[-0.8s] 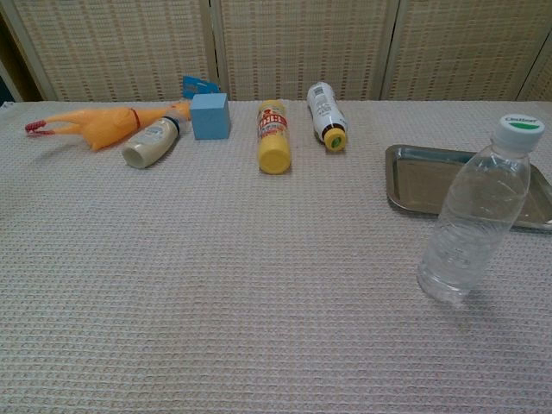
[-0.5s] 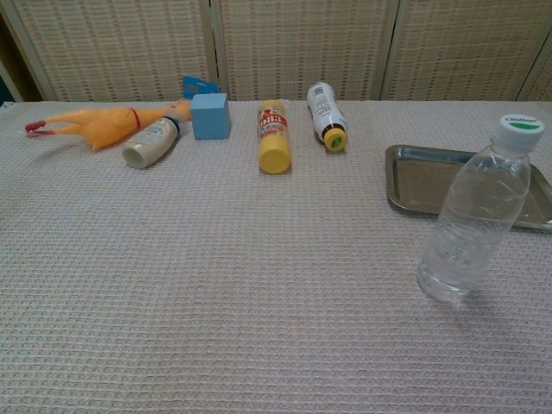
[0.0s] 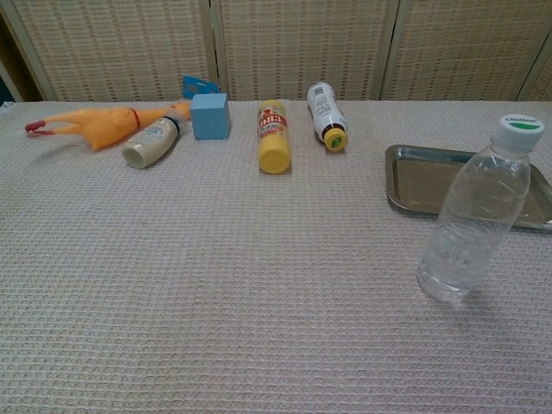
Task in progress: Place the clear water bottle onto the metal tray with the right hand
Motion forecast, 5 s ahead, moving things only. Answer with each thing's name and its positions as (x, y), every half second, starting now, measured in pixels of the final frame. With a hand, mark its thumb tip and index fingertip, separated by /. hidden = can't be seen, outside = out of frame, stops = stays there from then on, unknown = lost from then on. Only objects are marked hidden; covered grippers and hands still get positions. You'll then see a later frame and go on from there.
clear water bottle: (477, 213) (477, 213) (477, 213) (472, 211) (474, 187) (508, 82) (490, 79) (467, 71) (489, 85) (507, 102) (480, 102)
right hand: outside (550, 211)/(534, 131) (514, 222)/(458, 145) (472, 223)/(430, 191) (461, 200)/(436, 184) (486, 105)/(475, 74) (468, 91)/(456, 72) (482, 43)/(467, 32) (489, 76)/(476, 56) (486, 119)/(475, 93) (468, 100)/(452, 91)

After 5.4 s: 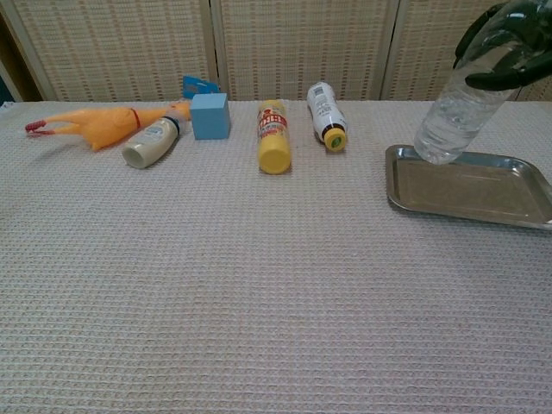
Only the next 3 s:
clear water bottle: (483, 78) (492, 67) (497, 89) (505, 76) (515, 121) (508, 137) (501, 132)
right hand: (467, 80)/(454, 67) (478, 67)/(470, 53) (480, 92)/(472, 79) (493, 76)/(482, 64) (505, 118)/(497, 108) (499, 139)/(488, 120) (506, 145)/(493, 79)

